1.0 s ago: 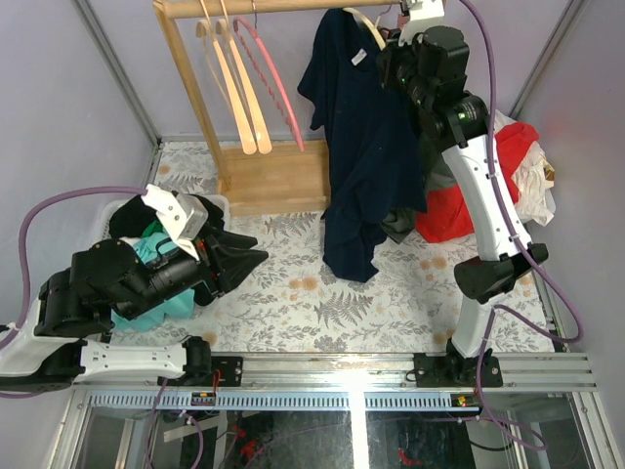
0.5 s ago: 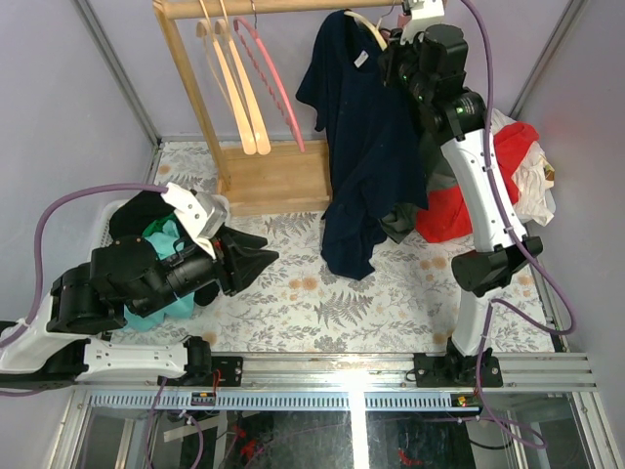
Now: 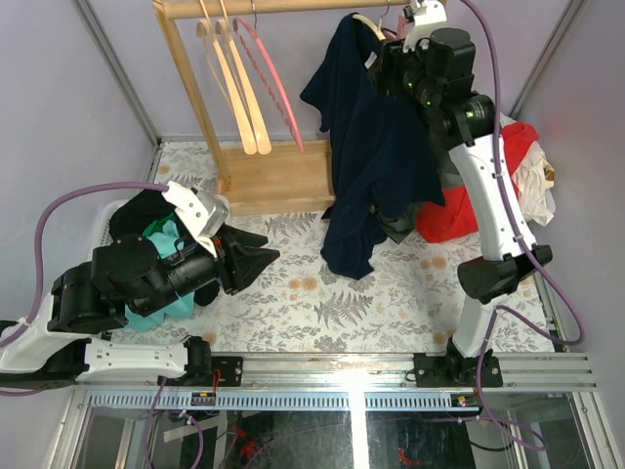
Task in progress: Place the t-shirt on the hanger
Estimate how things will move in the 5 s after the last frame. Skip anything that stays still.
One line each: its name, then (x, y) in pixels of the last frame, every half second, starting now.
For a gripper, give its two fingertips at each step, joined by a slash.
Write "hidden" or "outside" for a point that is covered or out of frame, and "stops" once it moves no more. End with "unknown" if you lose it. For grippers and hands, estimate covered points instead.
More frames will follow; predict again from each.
navy t-shirt: (369, 143) (369, 143) (370, 143) (373, 143) (375, 143) (377, 143) (378, 144) (379, 145) (381, 143) (378, 136) (373, 127)
robot's left gripper: (273, 242)/(281, 252) (275, 244)/(283, 253) (276, 248)/(284, 257) (277, 253)/(285, 261) (280, 257)/(288, 266) (284, 257)/(293, 266) (285, 257)/(294, 267) (282, 257)/(292, 267) (296, 257)/(310, 268) (294, 249)/(308, 257) (293, 245)/(307, 252)
robot's right gripper: (370, 71)/(397, 66) (363, 137)/(382, 128) (322, 195)/(337, 190) (331, 184)/(348, 180) (347, 169)/(351, 169) (338, 146)/(340, 146) (344, 170)/(364, 166) (342, 162)/(365, 157) (343, 175)/(365, 170) (357, 160)/(357, 160) (341, 131)/(341, 131)

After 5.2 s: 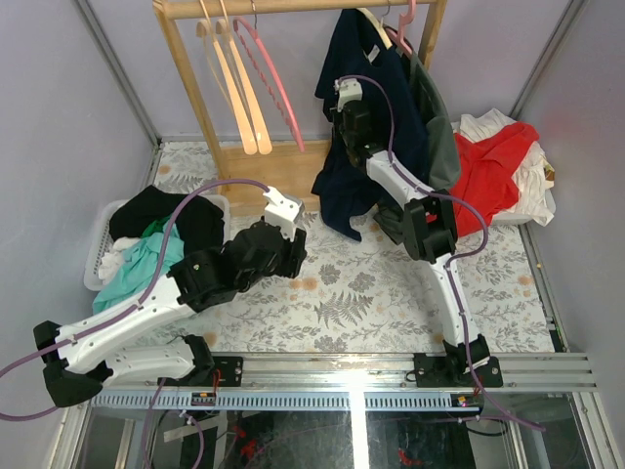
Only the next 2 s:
robot's left gripper: (292, 243)/(306, 250) (292, 242)/(306, 248) (285, 236)/(301, 243) (272, 232)/(306, 244) (259, 245)/(290, 245)
robot's right gripper: (339, 114)/(339, 114) (332, 143)/(347, 140) (312, 142)/(344, 130) (370, 226)/(403, 220) (385, 246)/(418, 241)

